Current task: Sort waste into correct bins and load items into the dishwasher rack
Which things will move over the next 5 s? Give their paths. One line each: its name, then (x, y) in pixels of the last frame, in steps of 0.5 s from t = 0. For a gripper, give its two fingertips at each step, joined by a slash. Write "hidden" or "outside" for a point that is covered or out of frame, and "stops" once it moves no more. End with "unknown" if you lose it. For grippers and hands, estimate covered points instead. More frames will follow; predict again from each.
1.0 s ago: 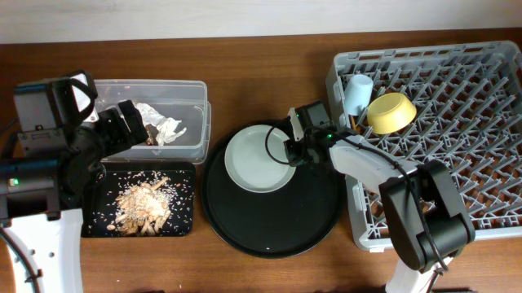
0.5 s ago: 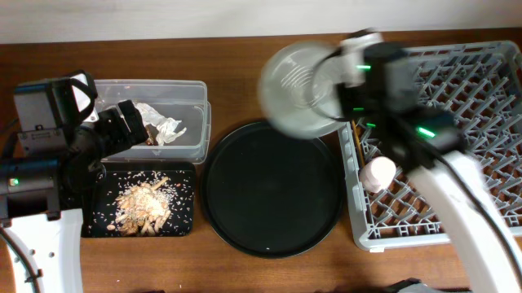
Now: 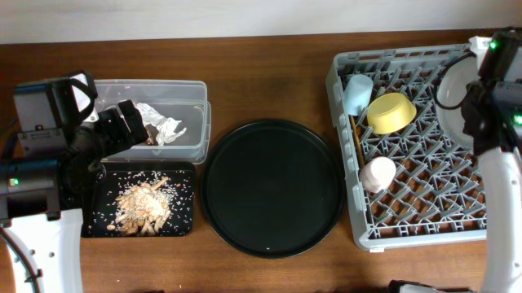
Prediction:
pale grey plate: (465, 103) (447, 113) (437, 119) stops
robot's left gripper: (90, 133)/(138, 114) (90, 133)/(138, 114) (90, 133)/(138, 114) (90, 133)/(138, 114) (90, 133)/(138, 114) (90, 133)/(138, 114) (90, 133)/(138, 114) (90, 133)/(138, 115) (90, 133)/(138, 115) (90, 133)/(138, 115) (108, 193)/(161, 186)
robot's right gripper: (519, 84)/(520, 84) (488, 93)/(488, 92) (453, 96)/(501, 80) (406, 69)/(459, 57) (393, 72)/(441, 61) (427, 156)/(505, 132) (404, 196)/(476, 180) (357, 177)/(403, 165) (351, 185)/(394, 173) stops

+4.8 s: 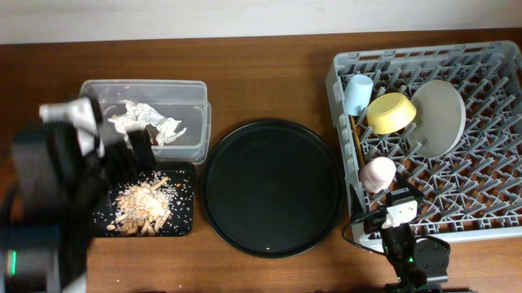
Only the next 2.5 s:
robot's left gripper: (95, 151)/(148, 137) (131, 187)/(175, 185) (153, 184)/(191, 185) (150, 184)/(194, 190) stops

